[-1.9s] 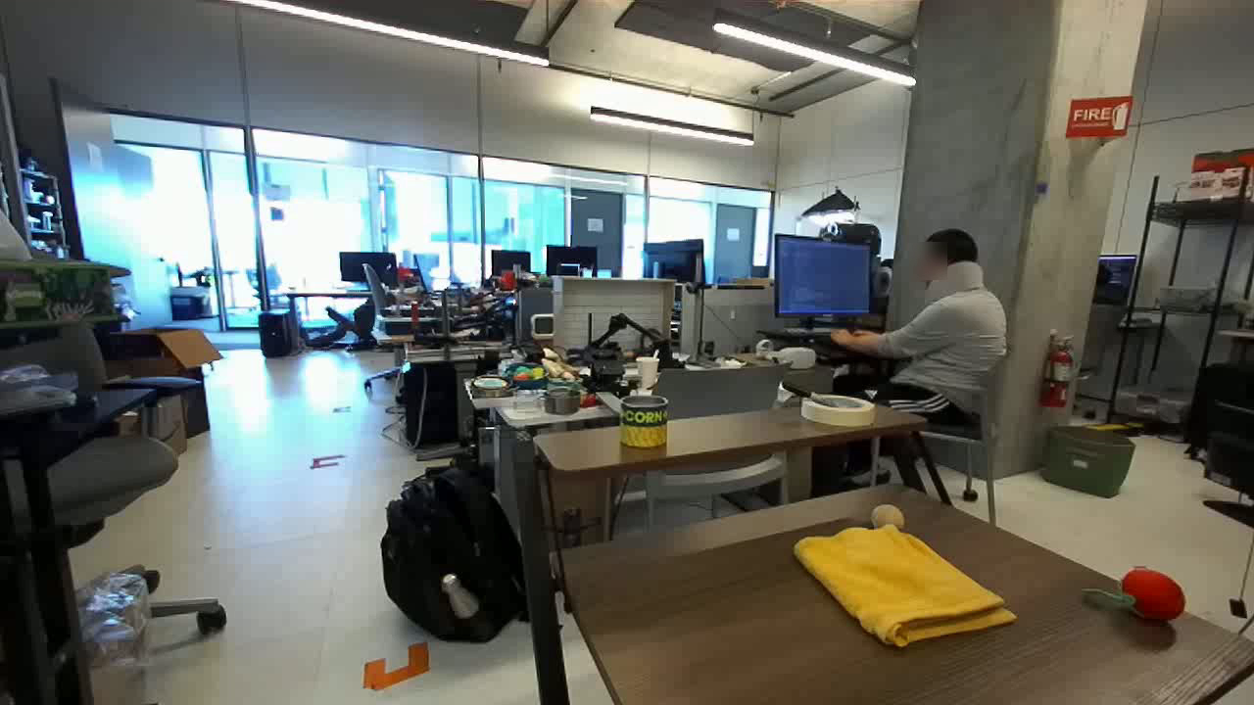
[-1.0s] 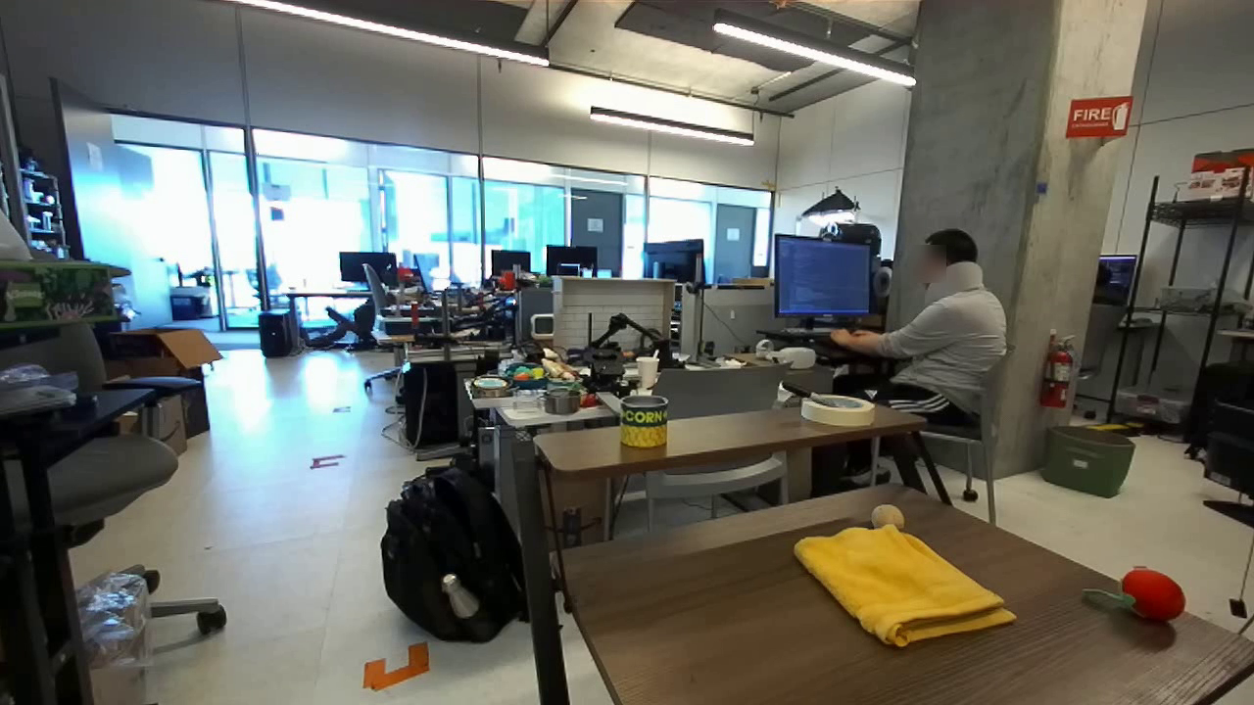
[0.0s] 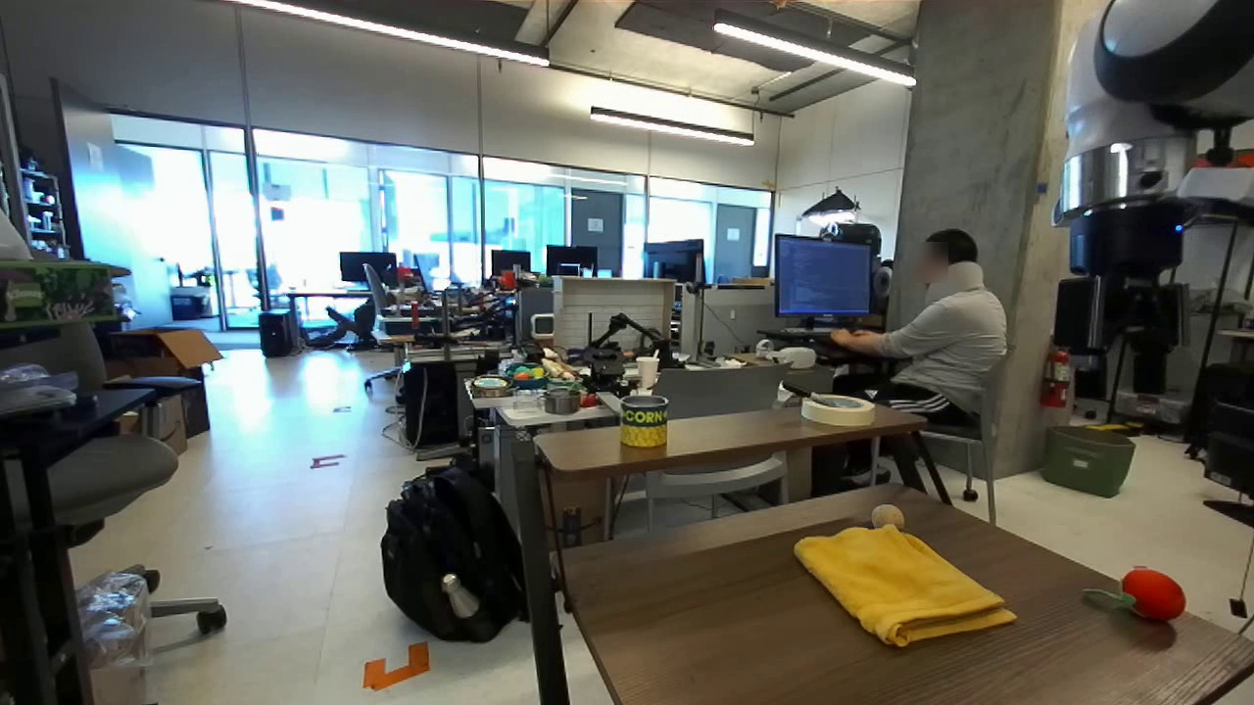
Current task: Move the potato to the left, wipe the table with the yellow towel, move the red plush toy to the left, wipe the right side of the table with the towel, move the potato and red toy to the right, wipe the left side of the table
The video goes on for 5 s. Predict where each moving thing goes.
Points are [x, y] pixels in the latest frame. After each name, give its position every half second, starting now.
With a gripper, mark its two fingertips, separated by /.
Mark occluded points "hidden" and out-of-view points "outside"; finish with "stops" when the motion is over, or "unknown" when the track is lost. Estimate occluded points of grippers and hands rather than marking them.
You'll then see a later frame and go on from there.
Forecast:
beige potato: [888, 519] [888, 519] [888, 519] [888, 519] [888, 519] [888, 519] [888, 519] [888, 519] [838, 490] [785, 459] [792, 458]
gripper: [1152, 393]/[1097, 398] [1113, 399]/[1055, 405] [1039, 479]/[972, 487] [1038, 474]/[970, 481] [994, 456]/[928, 459] [950, 471]/[886, 473] [924, 494]/[863, 496] [915, 514]/[853, 511] [889, 526]/[859, 523] [807, 471]/[796, 470] [746, 457]/[735, 457]

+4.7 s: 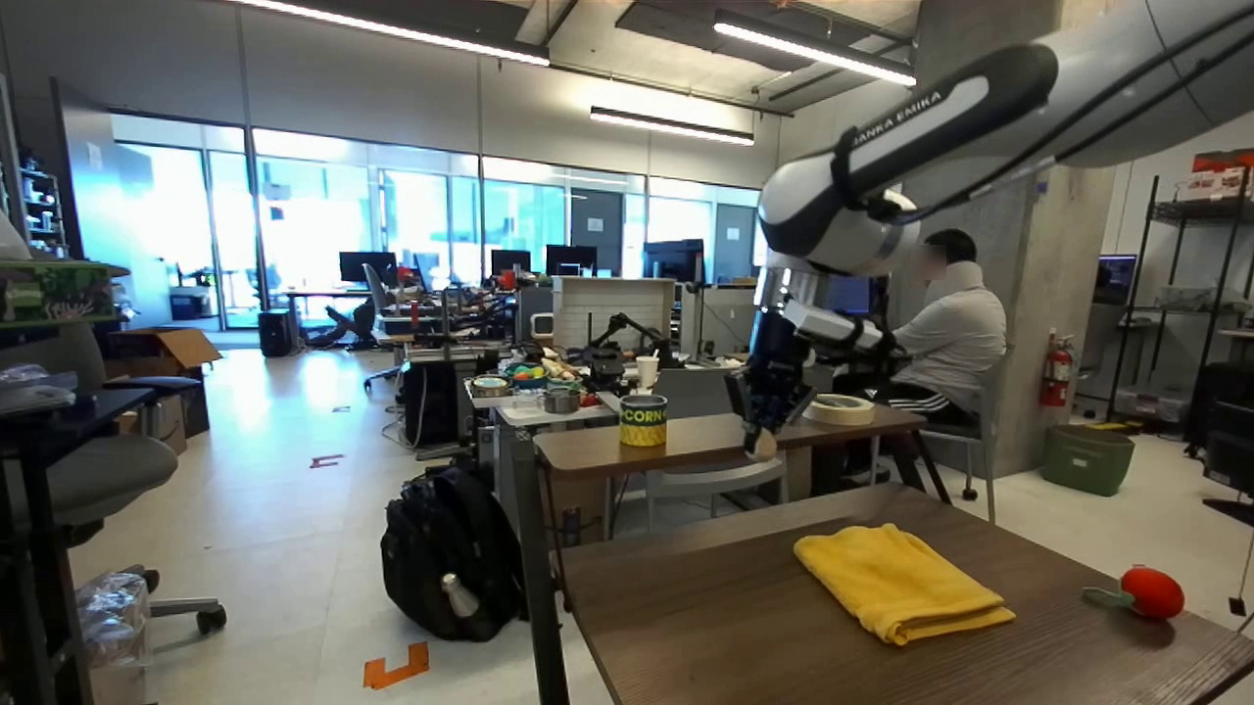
beige potato: [760, 445] [821, 469] [882, 494] [816, 525] [738, 538] [671, 533] [656, 543] [655, 566] [670, 572] stops
gripper: [763, 454]/[752, 453] [770, 472]/[759, 475] [891, 506]/[881, 512] [836, 536]/[824, 542] [724, 549]/[713, 554] [671, 524]/[661, 531] [657, 530]/[645, 536] [649, 556]/[637, 562] [706, 570]/[667, 593] [750, 516]/[693, 546] [825, 487]/[780, 501]

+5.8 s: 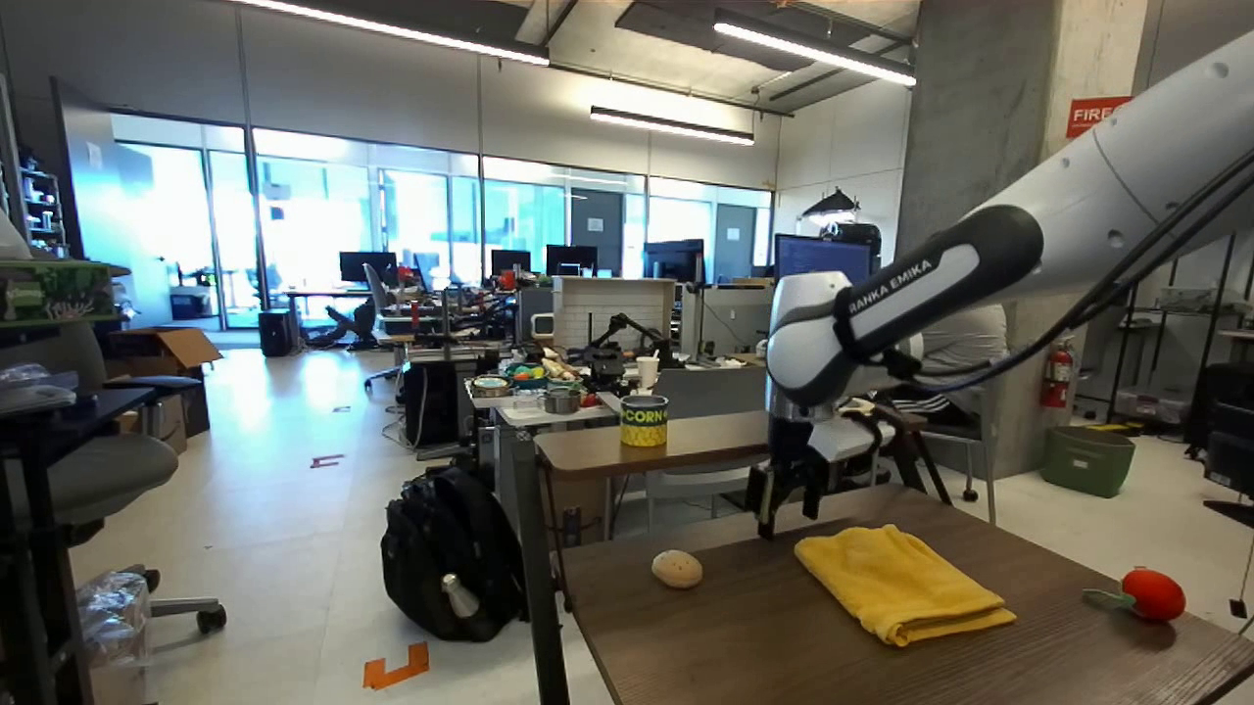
yellow towel: [899, 582] [899, 582] [899, 582] [899, 581] [896, 579] [893, 577] [895, 569] [910, 542] [914, 533] [903, 553] [909, 600]
gripper: [807, 517]/[766, 537] [798, 526]/[761, 552] [792, 479]/[756, 507] [871, 469]/[834, 498] [884, 493]/[846, 525] [931, 571]/[900, 613] [921, 572]/[890, 614] [947, 560]/[896, 578] [955, 548]/[898, 557] [941, 564]/[893, 587] [936, 601]/[909, 648]

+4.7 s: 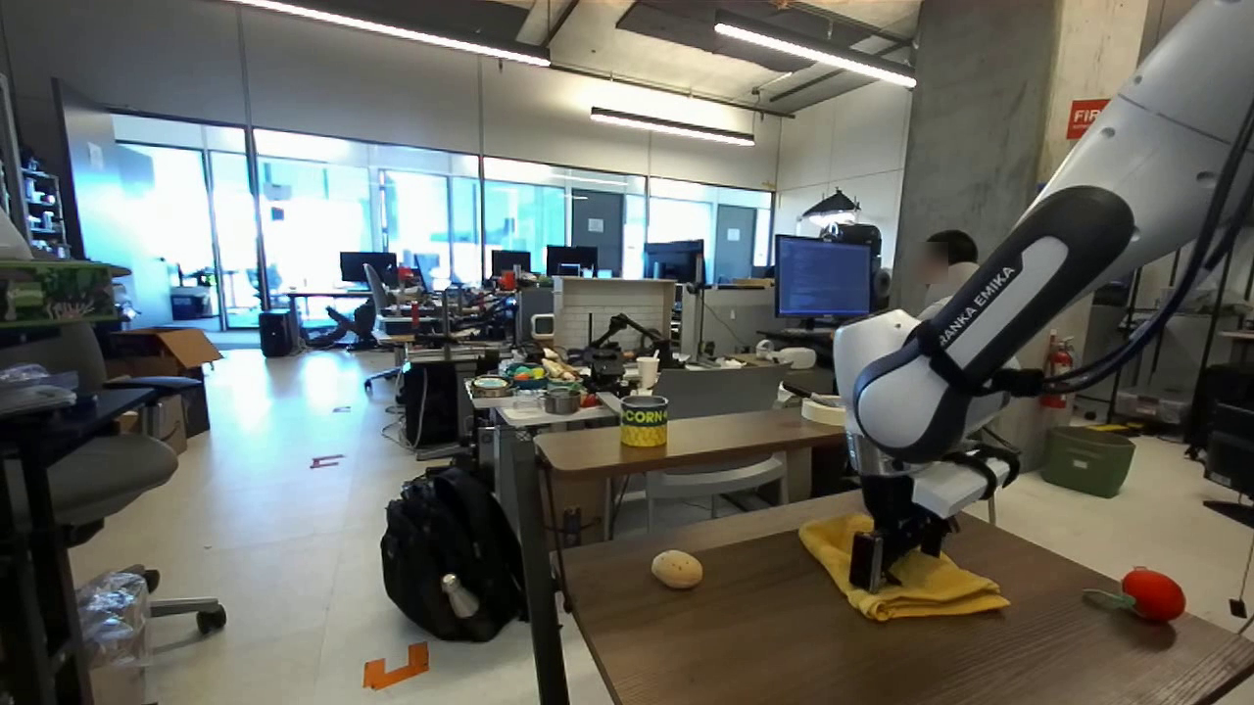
yellow towel: [895, 568] [921, 629] [943, 648] [903, 650] [833, 701] [890, 653] [947, 606] [847, 641] [886, 601] [926, 561] [914, 548]
gripper: [935, 580]/[894, 614] [949, 628]/[940, 686] [972, 653]/outside [927, 659]/outside outside [882, 671]/outside [982, 612]/[957, 649] [872, 649]/[851, 698] [853, 619]/[817, 651] [982, 571]/[935, 576] [936, 543]/[890, 548]

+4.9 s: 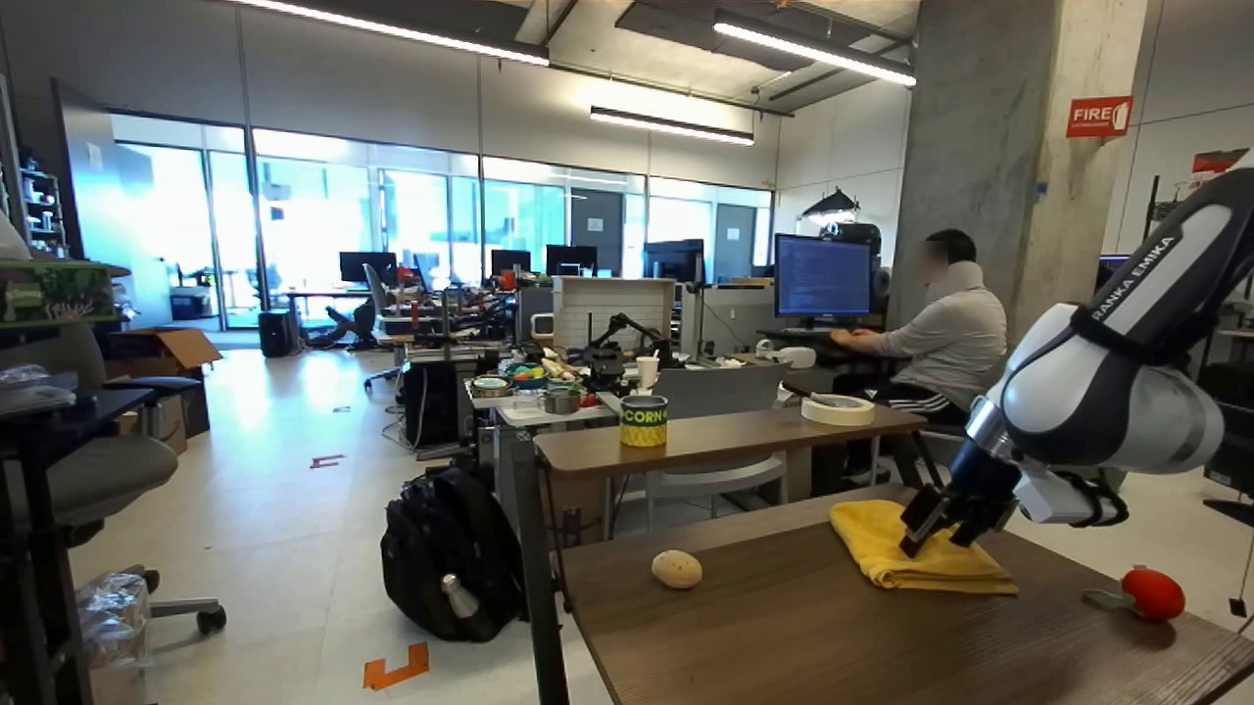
yellow towel: [915, 548] [910, 546] [917, 554] [923, 559] [913, 559] [878, 569] [896, 580] [966, 559] [936, 604] [863, 646] [803, 623]
gripper: [955, 553]/[909, 557] [949, 544]/[900, 549] [972, 556]/[921, 558] [957, 574]/[907, 580] [960, 568]/[909, 574] [891, 588]/[843, 601] [928, 582]/[883, 605] [1015, 552]/[965, 573] [963, 599]/[932, 638] [875, 652]/outside [823, 585]/[797, 620]

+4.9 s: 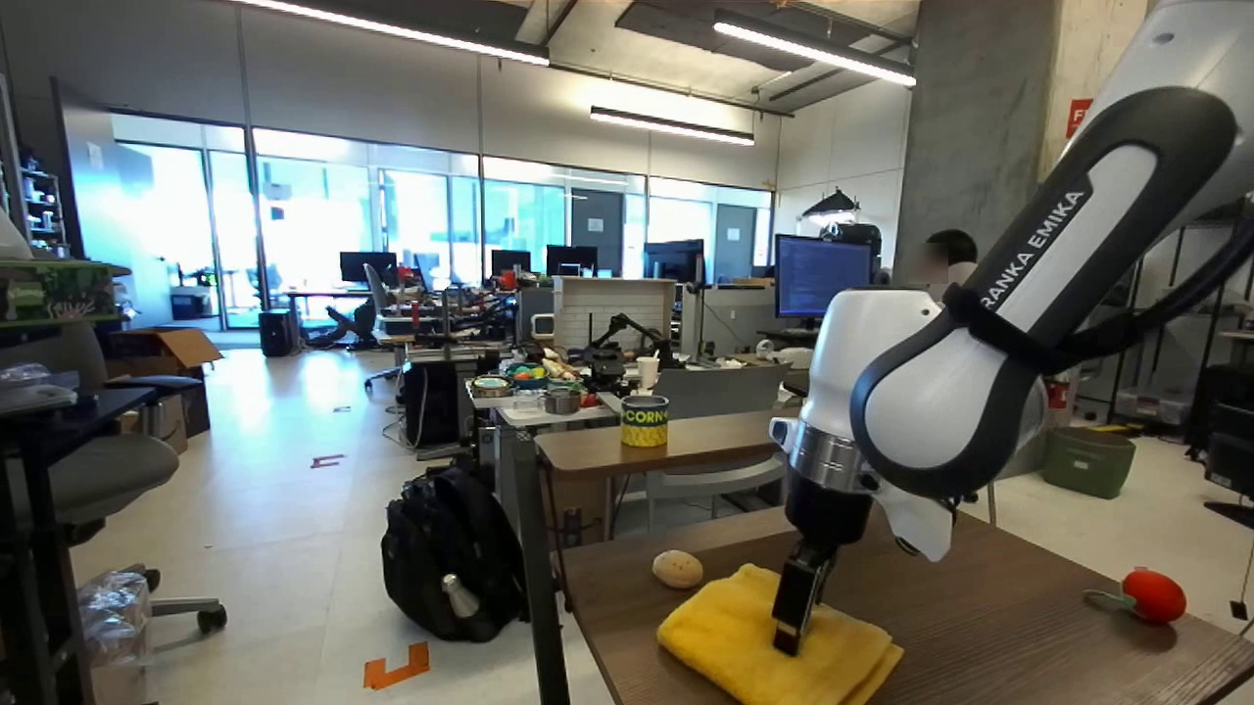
yellow towel: [780, 642] [865, 572] [893, 568] [837, 635] [811, 672] [831, 636] [850, 600] [868, 566] stops
gripper: [807, 603]/[786, 649] [905, 548]/[871, 565] [918, 573]/[890, 596] [851, 633]/[844, 687] [822, 665]/outside [947, 577]/[930, 620] [952, 555]/[919, 581] [885, 508]/[852, 533] [944, 444]/[905, 466] [1008, 442]/[964, 465] [1080, 527]/[1059, 557]

